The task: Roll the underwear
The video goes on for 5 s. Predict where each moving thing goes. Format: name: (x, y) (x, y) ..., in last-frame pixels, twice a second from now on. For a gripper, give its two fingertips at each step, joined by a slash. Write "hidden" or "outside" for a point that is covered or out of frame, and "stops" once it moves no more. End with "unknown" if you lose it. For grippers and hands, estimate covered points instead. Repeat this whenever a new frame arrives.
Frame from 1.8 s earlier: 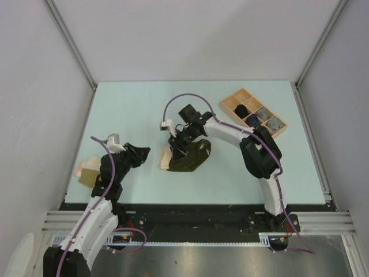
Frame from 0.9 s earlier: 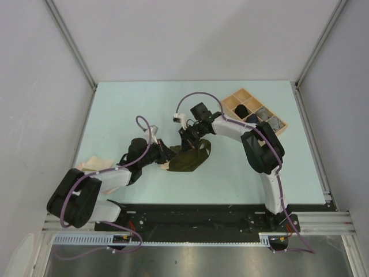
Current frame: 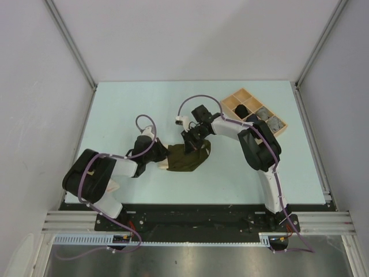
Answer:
olive underwear with cream waistband: (186, 156) (185, 156) (184, 156) (184, 156) (184, 156) (184, 156) (184, 156) (187, 160) (194, 164) (198, 166) (198, 166)
robot's left gripper: (169, 151)/(170, 151) (170, 150)/(170, 150) (169, 150)/(171, 149) (162, 136)/(170, 135) (147, 141)/(162, 141) (109, 131)/(132, 132) (102, 134)/(126, 134) (131, 134)/(151, 148) (168, 156)/(175, 175) (187, 174)/(191, 193) (190, 176)/(192, 191)
robot's right gripper: (186, 154)/(186, 154) (198, 150)/(198, 150) (204, 152)/(205, 152) (201, 147)/(203, 144) (193, 170)/(191, 160) (182, 173)/(178, 163) (181, 170)/(179, 166) (186, 169)/(186, 169) (200, 179)/(200, 179) (201, 174)/(201, 174) (201, 174)/(200, 173)

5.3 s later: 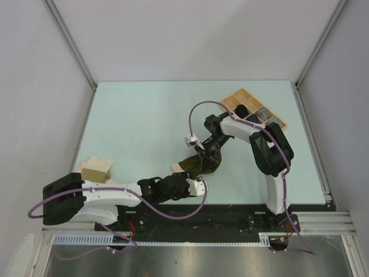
robot's left gripper: (188, 175)/(191, 186) (188, 176)/(191, 184) (190, 179)/(190, 179) (188, 175)/(188, 175) (184, 170)/(184, 170) (187, 173)/(187, 173) (187, 176)/(187, 176) (187, 176)/(187, 176) (188, 175)/(188, 175) (186, 174)/(187, 174) (179, 161)/(183, 163)
robot's right gripper: (201, 172)/(201, 172) (200, 171)/(200, 171) (201, 170)/(201, 170) (200, 168)/(200, 168) (197, 162)/(197, 162) (198, 164)/(198, 163) (202, 169)/(196, 158) (200, 181)/(191, 168) (193, 180)/(186, 170) (190, 176)/(189, 176) (191, 178)/(191, 178)

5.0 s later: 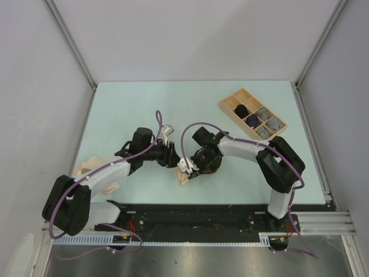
robot's left gripper: (179, 160)/(183, 163) (181, 171)/(182, 171) (182, 176)/(182, 176) (183, 175)/(183, 175) (181, 175)/(182, 175) (166, 164)/(170, 164) (171, 164)/(174, 164) (179, 167)/(181, 167) (179, 176)/(179, 176) stops
robot's right gripper: (191, 178)/(191, 178) (191, 178)/(191, 178) (192, 175)/(192, 175) (187, 169)/(187, 169) (185, 166)/(185, 165) (184, 164)/(184, 164) (184, 169)/(184, 169) (183, 171)/(183, 170) (184, 172)/(182, 167) (192, 159)/(190, 150) (200, 167)/(197, 159)

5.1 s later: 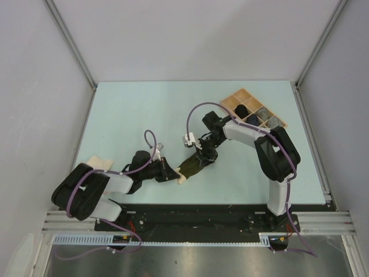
robot's left gripper: (179, 176)/(180, 176) (179, 176)/(179, 176) (180, 176)/(180, 176) (181, 176)/(181, 176) (181, 176)/(181, 176) (181, 176)/(181, 176) (181, 176)/(181, 176) (175, 166)/(182, 167) (171, 172)/(181, 173) (182, 174)/(183, 174) (195, 177)/(196, 177)
robot's right gripper: (200, 167)/(198, 160) (196, 158)/(196, 158) (197, 156)/(196, 151) (200, 153)/(200, 149) (203, 140)/(204, 133) (192, 164)/(192, 162) (192, 166)/(193, 165) (192, 167)/(193, 165) (192, 167)/(193, 165) (192, 166)/(193, 164) (195, 165)/(195, 162)

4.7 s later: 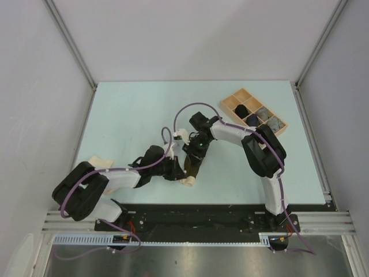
robot's left gripper: (186, 176)/(186, 176) (193, 179)/(197, 180) (185, 167)/(188, 169) (172, 174)/(175, 175) (171, 167)/(178, 172) (197, 175)/(202, 186) (194, 181)/(197, 193) (195, 180)/(197, 189) (199, 183)/(199, 183) (197, 183)/(197, 183) (193, 177)/(195, 183)

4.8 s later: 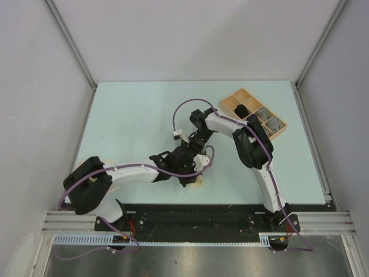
robot's left gripper: (195, 181)/(195, 181) (192, 173)/(198, 191) (194, 170)/(202, 190) (199, 172)/(205, 193) (201, 175)/(206, 195) (197, 175)/(202, 196) (198, 179)/(201, 194) (194, 174)/(199, 189) (196, 174)/(199, 183) (194, 177)/(194, 179) (192, 173)/(192, 174)

